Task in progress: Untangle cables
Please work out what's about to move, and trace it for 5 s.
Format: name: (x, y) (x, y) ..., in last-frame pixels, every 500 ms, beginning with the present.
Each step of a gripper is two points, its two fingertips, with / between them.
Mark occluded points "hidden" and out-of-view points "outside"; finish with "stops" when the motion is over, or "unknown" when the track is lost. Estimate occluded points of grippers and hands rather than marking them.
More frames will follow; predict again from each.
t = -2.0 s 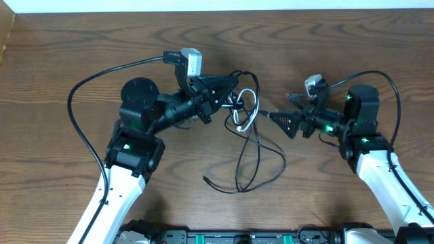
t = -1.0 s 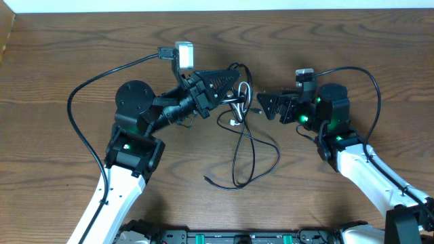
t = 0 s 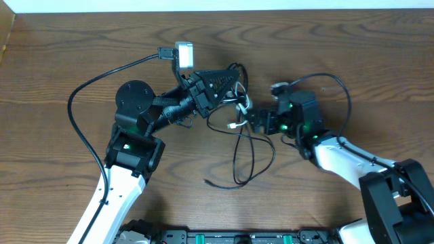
black cable: (240, 136) (239, 136) (238, 138) (238, 139) (241, 138) (242, 139) (235, 134) (223, 136) (224, 135) (235, 137) (240, 140)
white cable: (240, 106) (231, 114) (234, 111) (224, 113) (224, 117) (226, 118) (227, 105) (176, 123) (186, 122) (205, 125) (219, 130)
robot's left gripper: (237, 72)/(237, 72) (237, 72)/(238, 72) (235, 69)/(235, 69) (223, 68)/(224, 68) (241, 79)/(242, 79) (240, 78)/(241, 77) (203, 72)/(203, 72) (182, 74)/(182, 73) (194, 74)/(195, 73) (227, 73)/(228, 73) (243, 83)/(244, 83)
robot's right gripper: (246, 112)/(269, 109) (283, 101)/(302, 111) (252, 110)/(259, 93) (239, 125)/(240, 102) (239, 111)/(240, 104) (240, 107)/(240, 107) (275, 105)/(275, 105) (298, 112)/(298, 112) (264, 112)/(272, 98) (238, 122)/(245, 100) (238, 117)/(246, 97)

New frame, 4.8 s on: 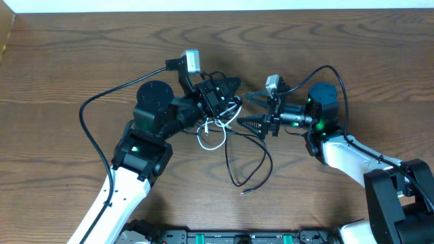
black cable: (239, 140) (243, 140) (243, 138) (242, 136) (244, 134) (240, 130) (230, 126) (222, 123) (215, 119) stops
white cable: (216, 129) (224, 130) (232, 127) (233, 129) (251, 119) (261, 110) (265, 103) (271, 101) (272, 102) (272, 104) (267, 110)
robot's left gripper: (240, 81)/(240, 80) (247, 86)/(248, 86) (253, 90)/(254, 90) (254, 90)/(255, 90) (253, 87)/(254, 87) (235, 75)/(236, 75) (214, 65)/(214, 65) (189, 62)/(190, 61) (174, 59)/(175, 59) (167, 64)/(168, 64) (165, 73)/(166, 72)
robot's right gripper: (238, 119)/(245, 98) (238, 111)/(246, 92) (241, 94)/(252, 89) (257, 103)/(276, 110) (292, 109)/(311, 124) (313, 110)/(332, 131) (316, 112)/(337, 133) (331, 118)/(352, 141) (334, 121)/(355, 144) (333, 120)/(355, 141) (327, 128)/(327, 128)

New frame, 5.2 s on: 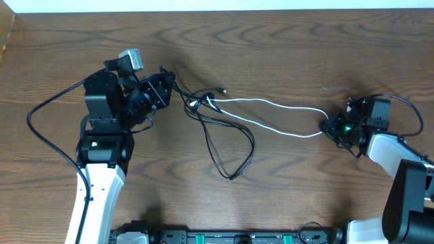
black cable: (214, 122) (205, 118) (202, 117) (210, 123) (204, 124) (188, 127) (181, 129) (186, 124) (191, 121) (196, 119) (208, 117)
white cable: (264, 114) (260, 116) (260, 117) (246, 108) (231, 103) (234, 112) (238, 120) (221, 123) (217, 125) (225, 127) (235, 134)
robot's left gripper: (171, 74)/(173, 74) (143, 72)/(144, 71) (136, 78)/(137, 78) (165, 78)/(166, 78) (156, 69)/(157, 69) (96, 86)/(98, 85) (107, 86)/(108, 85) (158, 67)/(159, 67) (183, 56)/(184, 56) (197, 55)/(198, 55) (223, 57)/(224, 57)
robot's right gripper: (321, 125)/(321, 125) (323, 132)/(323, 132) (323, 129)/(323, 129) (293, 102)/(293, 102) (273, 112)/(273, 112) (291, 114)/(291, 114) (303, 115)/(313, 121) (287, 115)/(297, 110) (243, 130)/(246, 104) (225, 143)/(225, 112) (215, 134)/(215, 131)

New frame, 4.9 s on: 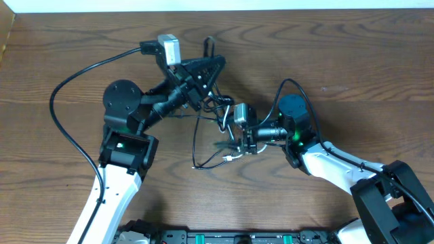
black cable: (207, 117) (212, 115) (217, 130) (221, 145) (226, 155) (229, 157) (230, 157) (229, 155) (224, 157) (220, 155) (208, 161)
white cable: (234, 134) (241, 134) (248, 129) (256, 123) (266, 132) (271, 139) (270, 136) (268, 129) (260, 125) (253, 125) (233, 125)
robot's left gripper: (222, 58)/(223, 58) (223, 59)/(224, 60) (196, 64)/(198, 64) (181, 84)/(185, 84) (174, 89)/(201, 90) (207, 98)/(228, 106) (216, 112)/(234, 123) (215, 111)/(234, 123) (220, 112)/(234, 120) (212, 108)/(213, 108) (173, 101)/(174, 101)
robot's right gripper: (215, 141)/(215, 125) (218, 131)/(218, 131) (237, 127)/(237, 127) (256, 118)/(256, 118) (258, 119)/(258, 119) (258, 117)/(258, 117) (258, 112)/(258, 112) (257, 102)/(257, 102) (249, 97)/(249, 97) stops

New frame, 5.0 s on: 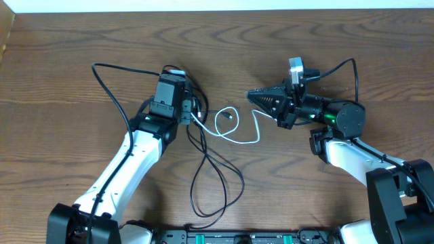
black cable: (208, 161) (212, 163) (218, 156) (219, 156) (218, 153) (219, 154) (220, 157) (221, 159) stops
white cable: (233, 125) (235, 121) (243, 122) (246, 123) (248, 123) (245, 123) (242, 122) (239, 121) (236, 119) stops
robot's left gripper: (173, 101)/(174, 101) (209, 94)/(210, 94) (231, 90)/(232, 91) (235, 97)/(235, 98) (248, 94)/(248, 95) (256, 100)/(257, 102) (243, 84)/(244, 85) (215, 78)/(216, 79) (204, 74)/(206, 74) (206, 74)/(207, 74) (218, 79)/(220, 80)
robot's right gripper: (249, 96)/(249, 96) (247, 94)/(250, 85) (246, 94)/(254, 86) (245, 93)/(254, 83) (244, 93)/(252, 83) (243, 93)/(248, 86) (245, 90)/(245, 90) (241, 103)/(241, 103) (241, 119)/(241, 119) (241, 118)/(241, 112) (241, 103)/(247, 88)

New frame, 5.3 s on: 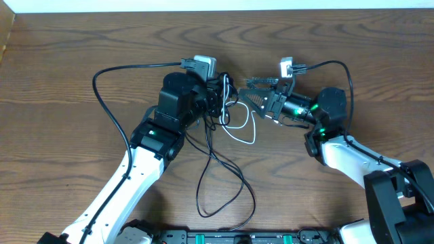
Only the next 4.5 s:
black cable: (218, 161) (221, 165) (221, 164) (221, 162) (220, 162) (217, 165) (214, 169) (218, 165) (222, 163) (227, 161)
white cable: (237, 116) (239, 117) (238, 116) (236, 115) (232, 114) (217, 115) (202, 115) (218, 108) (239, 108) (246, 114)
robot's left gripper: (222, 81)/(223, 81) (232, 78)/(233, 79) (234, 79)/(235, 80) (214, 84)/(215, 84) (209, 89)/(210, 90) (181, 97)/(183, 97) (157, 94)/(159, 94) (212, 78)/(214, 79) (241, 85)/(242, 86) (246, 88)/(249, 90)
robot's right gripper: (241, 92)/(247, 84) (226, 111)/(231, 94) (224, 106)/(224, 106) (229, 110)/(229, 110) (248, 102)/(248, 102) (256, 105)/(256, 105) (262, 102)/(262, 102) (258, 102)/(260, 93) (245, 105)/(251, 92) (248, 96)/(249, 96)

